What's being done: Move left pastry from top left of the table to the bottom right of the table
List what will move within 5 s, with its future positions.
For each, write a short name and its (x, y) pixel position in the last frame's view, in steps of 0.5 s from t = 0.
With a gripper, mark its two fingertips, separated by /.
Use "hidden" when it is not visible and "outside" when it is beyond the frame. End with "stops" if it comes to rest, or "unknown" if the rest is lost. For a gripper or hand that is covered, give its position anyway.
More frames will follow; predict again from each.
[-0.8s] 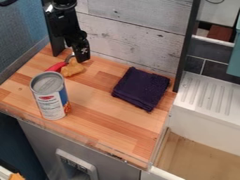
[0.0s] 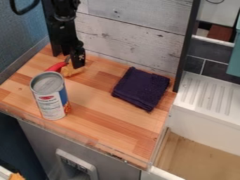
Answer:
golden-brown toy chicken wing: (72, 68) (72, 68) (74, 67) (75, 67) (76, 62) (80, 58) (99, 86) (115, 112) (120, 127) (122, 128) (122, 128)
black robot gripper: (79, 67)/(76, 56) (77, 76)/(74, 63) (75, 79)/(73, 66) (75, 80)/(73, 69) (73, 75)/(72, 67) (78, 74)/(76, 65) (91, 104)/(91, 94) (102, 131)/(103, 120) (107, 145)/(109, 134) (109, 146)/(112, 130) (109, 142)/(112, 124)

